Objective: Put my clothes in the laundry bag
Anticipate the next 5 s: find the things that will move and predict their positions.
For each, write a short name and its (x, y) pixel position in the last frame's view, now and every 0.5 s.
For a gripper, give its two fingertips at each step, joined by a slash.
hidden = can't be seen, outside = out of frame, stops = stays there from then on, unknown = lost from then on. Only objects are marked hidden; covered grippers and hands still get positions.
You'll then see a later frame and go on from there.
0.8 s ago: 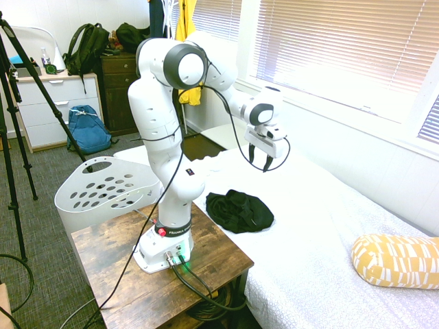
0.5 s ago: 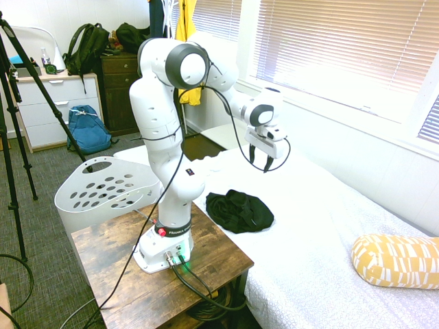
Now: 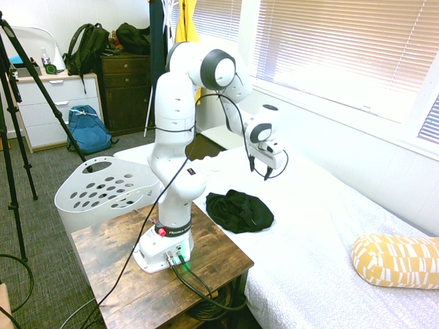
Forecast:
black garment: (239, 211) (239, 211) (239, 211) (239, 211) (240, 211) (237, 206) (221, 185) (205, 163) (175, 162) (143, 165) (110, 169)
gripper: (266, 178)/(254, 170) (252, 196)/(240, 189) (245, 216)/(234, 209) (244, 217)/(237, 213) (242, 215)/(240, 214) (243, 207)/(242, 206) (243, 170)/(242, 169) (208, 115)/(207, 115) (158, 85)/(156, 85) (106, 92)/(104, 92) (91, 133)/(89, 133)

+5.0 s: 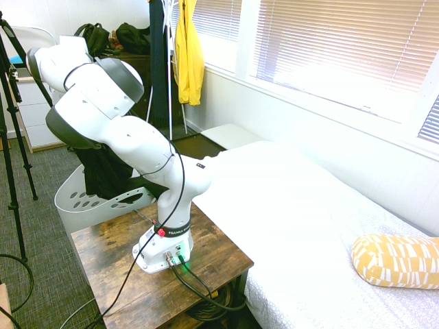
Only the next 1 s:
gripper: (91, 133)/(89, 133) (97, 149)/(96, 149) (108, 151)/(99, 150)

